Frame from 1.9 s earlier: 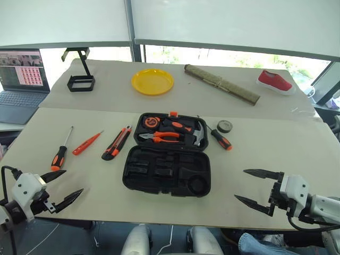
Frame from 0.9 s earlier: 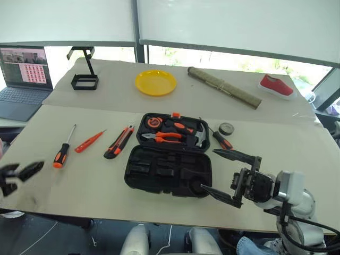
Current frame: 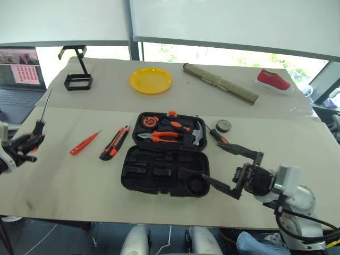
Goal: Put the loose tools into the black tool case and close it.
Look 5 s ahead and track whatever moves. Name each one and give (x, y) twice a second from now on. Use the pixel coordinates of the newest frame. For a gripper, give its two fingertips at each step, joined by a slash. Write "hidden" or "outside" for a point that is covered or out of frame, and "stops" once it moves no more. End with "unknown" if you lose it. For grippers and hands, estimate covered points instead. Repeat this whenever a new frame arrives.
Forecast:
black and orange screwdriver: (40, 122) (139, 142) (161, 152) stops
black and orange screwdriver: (215, 134) (214, 134) (216, 134) (218, 134) (218, 135) (218, 135) (218, 135) (217, 134) (216, 134) (218, 121) (175, 151)
left gripper: (33, 135)/(45, 137) (129, 140)/(129, 148) (151, 149)/(148, 156) (159, 133)/(156, 152) (160, 131)/(158, 145) (158, 137)/(157, 147) (143, 137)/(146, 150) (130, 135)/(135, 158) (133, 138)/(138, 163) (134, 142)/(138, 167) (120, 162)/(121, 188)
right gripper: (216, 144)/(202, 175) (232, 145)/(218, 173) (233, 148)/(218, 176) (231, 149)/(215, 177) (235, 150)/(219, 175) (243, 151)/(226, 173) (257, 158)/(238, 176) (250, 137)/(232, 151) (228, 133)/(218, 141) (225, 123)/(217, 129) (187, 147)/(185, 158)

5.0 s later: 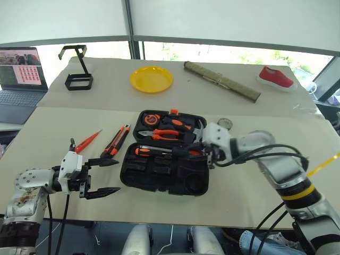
black and orange screwdriver: (175, 151) (176, 161) (181, 159) (176, 161) stops
orange voltage tester pen: (86, 143) (87, 142) (87, 142) (85, 143) (84, 143) (83, 144) (84, 144) (85, 143) (82, 145) (82, 144) (114, 149)
left gripper: (120, 162)/(121, 188) (119, 162)/(121, 189) (120, 160)/(123, 186) (120, 159)/(123, 185) (120, 158)/(124, 184) (119, 158)/(123, 184) (96, 155)/(106, 175) (46, 169)/(65, 175) (66, 145)/(84, 151) (80, 140)/(89, 145) (113, 146)/(116, 153)
right gripper: (187, 147)/(185, 158) (189, 155)/(186, 166) (192, 155)/(190, 166) (188, 154)/(186, 167) (179, 155)/(178, 160) (174, 157)/(173, 161) (181, 153)/(179, 161) (216, 151)/(205, 171) (218, 138)/(205, 165) (218, 140)/(206, 168) (220, 149)/(209, 177)

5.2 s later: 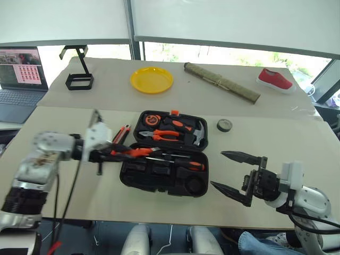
orange voltage tester pen: (135, 152) (147, 163) stops
orange and black utility knife: (116, 143) (114, 143) (115, 143) (115, 143) (114, 143) (115, 143) (115, 144) (113, 145) (117, 143) (114, 144) (125, 148)
left gripper: (133, 149)/(134, 158) (144, 158)/(143, 168) (146, 160)/(143, 169) (147, 159)/(144, 170) (151, 154)/(146, 171) (154, 157)/(151, 161) (146, 156)/(145, 162) (100, 142)/(114, 153) (57, 157)/(80, 161) (99, 140)/(114, 146) (121, 143)/(127, 153)
right gripper: (220, 152)/(210, 181) (219, 154)/(209, 183) (219, 156)/(207, 184) (218, 157)/(207, 185) (217, 158)/(206, 186) (214, 157)/(203, 184) (214, 154)/(203, 182) (217, 150)/(206, 178) (222, 144)/(209, 171) (220, 144)/(206, 170) (221, 149)/(208, 176)

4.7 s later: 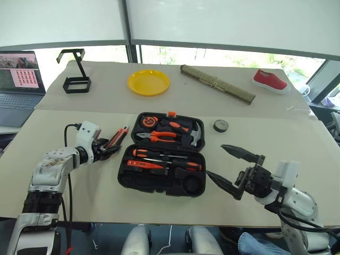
orange and black utility knife: (113, 144) (132, 150) (152, 168) (153, 177) (153, 180) (154, 181) (155, 181) (155, 182) (153, 183) stops
left gripper: (110, 140)/(121, 147) (128, 144)/(131, 158) (146, 161)/(147, 176) (146, 171)/(146, 185) (150, 163)/(151, 189) (152, 171)/(152, 185) (156, 178)/(155, 181) (160, 177)/(157, 180) (135, 154)/(138, 167) (120, 138)/(127, 159) (122, 139)/(129, 160)
right gripper: (220, 146)/(206, 171) (221, 150)/(209, 179) (222, 160)/(210, 190) (222, 162)/(210, 190) (222, 160)/(209, 188) (221, 161)/(209, 188) (220, 163)/(209, 189) (222, 161)/(210, 187) (250, 162)/(233, 180) (251, 150)/(235, 163) (222, 127)/(215, 142)

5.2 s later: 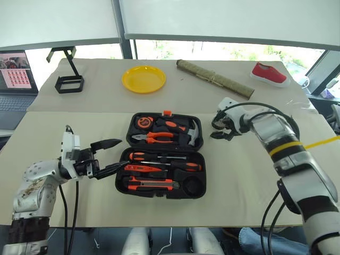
black tool case: (162, 156) (162, 156) (162, 156) (164, 156) (163, 156) (163, 156) (165, 156) (166, 157) (173, 162) stops
black and orange screwdriver: (155, 157) (155, 157) (155, 157) (157, 156) (157, 156) (156, 157) (158, 157) (159, 157) (164, 163) stops
black and orange screwdriver: (174, 165) (174, 165) (174, 165) (175, 164) (175, 164) (174, 165) (177, 165) (178, 165) (183, 171) stops
orange voltage tester pen: (144, 168) (144, 168) (144, 168) (146, 167) (145, 167) (144, 168) (147, 168) (148, 168) (154, 176) stops
orange and black utility knife: (151, 184) (151, 184) (151, 184) (153, 183) (152, 183) (151, 183) (154, 183) (155, 184) (163, 192) stops
roll of black tape: (219, 123) (217, 119) (207, 133) (197, 176) (195, 184) (193, 186) (195, 186) (197, 187) (206, 191) stops
left gripper: (123, 140)/(130, 161) (124, 142)/(129, 166) (124, 152)/(127, 180) (123, 168)/(121, 199) (125, 166)/(123, 196) (123, 159)/(126, 185) (114, 142)/(117, 145) (133, 146)/(134, 149) (135, 154)/(137, 157) (115, 137)/(130, 145) (126, 139)/(142, 145)
right gripper: (216, 123)/(210, 135) (213, 120)/(209, 126) (205, 135)/(200, 140) (195, 180)/(190, 187) (194, 186)/(190, 195) (190, 186)/(189, 202) (208, 150)/(207, 152) (202, 152)/(202, 155) (210, 157)/(210, 159) (215, 133)/(202, 140) (208, 138)/(199, 142)

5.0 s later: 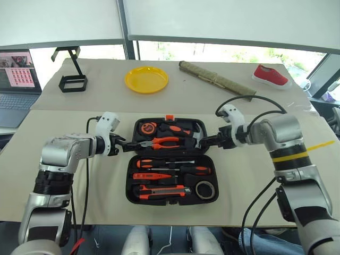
black tool case: (172, 161) (171, 158) (172, 153) (174, 157) (177, 174) (173, 170) (171, 156) (171, 154) (171, 152) (168, 151) (168, 150)
black and orange screwdriver: (182, 170) (182, 168) (182, 164) (183, 163) hidden hidden hidden hidden hidden hidden hidden
orange and black utility knife: (162, 192) (162, 188) (163, 184) (164, 184) hidden hidden hidden hidden hidden hidden hidden
roll of black tape: (205, 190) (205, 186) (206, 181) (206, 180) hidden hidden hidden hidden hidden hidden hidden
left gripper: (126, 139)/(142, 145) (135, 137)/(140, 140) (131, 137)/(135, 140) (125, 139)/(129, 146) (116, 144)/(124, 157) (133, 152)/(133, 156) (132, 158)/(133, 161) (151, 150)/(152, 153) (169, 142)/(171, 145) stops
right gripper: (208, 138)/(199, 142) (206, 137)/(202, 141) (209, 135)/(207, 139) (221, 149)/(218, 156) (239, 184)/(234, 200) (208, 194)/(207, 196) (200, 163)/(198, 165) (198, 167)/(197, 169) (197, 171)/(195, 173) (194, 166)/(192, 168) (199, 168)/(198, 170)

